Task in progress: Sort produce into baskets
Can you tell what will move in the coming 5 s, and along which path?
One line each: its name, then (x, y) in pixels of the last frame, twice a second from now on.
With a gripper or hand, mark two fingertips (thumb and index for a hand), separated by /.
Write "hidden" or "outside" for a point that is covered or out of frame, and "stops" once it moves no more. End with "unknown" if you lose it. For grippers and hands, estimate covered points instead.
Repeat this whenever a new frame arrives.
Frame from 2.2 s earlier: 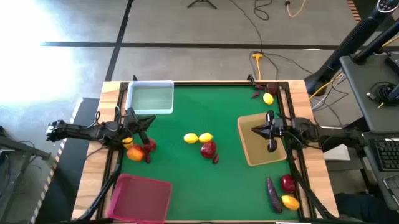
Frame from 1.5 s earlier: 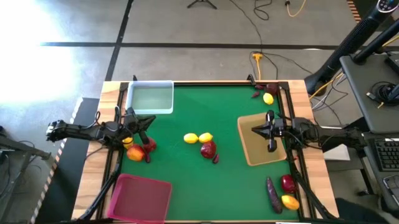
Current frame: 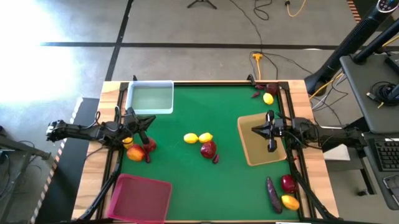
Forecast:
robot's right gripper: (251, 131)/(251, 131) (251, 131)/(251, 131) (260, 115)/(260, 115) (240, 137)/(240, 137) (223, 156)/(223, 151) (216, 167)/(216, 159) (215, 166)/(215, 158) (224, 164)/(223, 155) (227, 167)/(223, 158) (227, 163)/(224, 156) (224, 158)/(223, 153)

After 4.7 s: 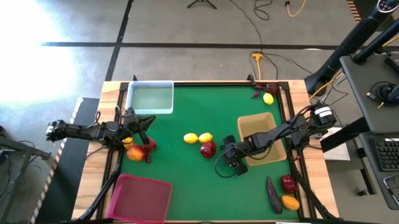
long purple eggplant: (274, 195) (274, 195) (274, 195) (274, 195) (274, 195) (274, 195) (274, 196) (275, 197) hidden hidden (272, 133)
robot's right gripper: (225, 161)/(223, 156) (233, 153)/(232, 148) (253, 140)/(255, 136) (252, 138)/(256, 134) (257, 157)/(264, 151) (267, 197)/(276, 193) (273, 202)/(282, 196) (272, 202)/(278, 198) (258, 187)/(262, 183) (266, 139)/(271, 137) (270, 139)/(276, 136)

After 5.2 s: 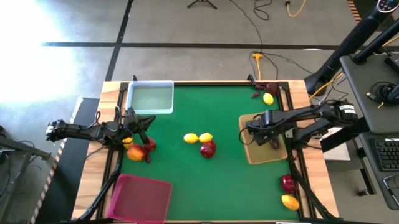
small purple sweet potato: (256, 95) hidden (256, 95) (256, 94) (254, 92) (247, 96) hidden hidden hidden hidden hidden
human hand: outside outside outside (269, 222)/(277, 208) (268, 222)/(277, 209) (266, 221)/(274, 206) (267, 217)/(276, 203) (265, 211)/(269, 196) (266, 213)/(271, 199) (267, 214)/(273, 202) outside
robot's right gripper: (270, 136)/(277, 132) (258, 117)/(267, 112) (251, 97)/(258, 94) (253, 92)/(261, 89) (250, 92)/(257, 90) (243, 95)/(251, 93) (243, 98)/(244, 90) (245, 96)/(242, 90) (245, 98)/(242, 92) (244, 92)/(243, 90) (259, 105)/(260, 104)

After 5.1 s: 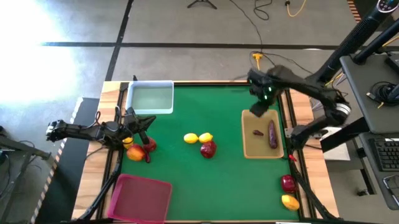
robot's right gripper: (261, 111)/(262, 110) (261, 130)/(262, 128) (258, 125)/(261, 120) (251, 89)/(254, 84) (255, 91)/(259, 84) (257, 90)/(259, 86) (252, 94)/(254, 91) (256, 124)/(257, 121) (262, 130)/(263, 128) (261, 127)/(263, 124) (251, 124)/(253, 121)

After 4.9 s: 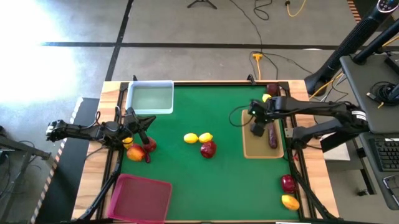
robot's left gripper: (156, 117)/(156, 117) (156, 117)/(156, 117) (156, 117)/(156, 117) (156, 117)/(156, 117) (148, 107)/(148, 107) (159, 124)/(159, 124) (161, 137)/(161, 137) (185, 134)/(185, 134) (165, 142)/(165, 143) (153, 159)/(157, 163) (143, 163)/(147, 166)
robot's right gripper: (257, 120)/(258, 117) (251, 122)/(253, 118) (237, 115)/(239, 106) (215, 135)/(214, 126) (213, 143)/(212, 134) (205, 137)/(205, 127) (200, 139)/(200, 129) (203, 143)/(202, 133) (204, 143)/(204, 134) (204, 143)/(204, 134) (205, 146)/(205, 137)

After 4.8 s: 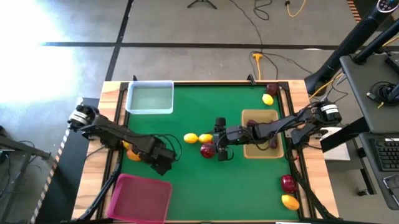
small purple sweet potato: hidden hidden hidden hidden hidden hidden (205, 164) (214, 172) (214, 175) (213, 175) (216, 172)
robot's left gripper: (149, 162)/(153, 166) (142, 161)/(146, 163) (162, 156)/(165, 158) (155, 154)/(158, 157) (157, 156)/(160, 158) (182, 157)/(183, 158) (211, 164)/(211, 164) (213, 170)/(214, 175) (202, 169)/(203, 175) (198, 156)/(201, 161) (206, 145)/(207, 149)
robot's right gripper: (205, 144)/(204, 135) (206, 147)/(205, 138) (206, 147)/(205, 138) (207, 148)/(206, 138) (207, 148)/(206, 138) (210, 149)/(209, 140) (222, 169)/(220, 159) (225, 173)/(225, 164) (221, 174)/(221, 165) (222, 181)/(221, 172) (220, 181)/(220, 172)

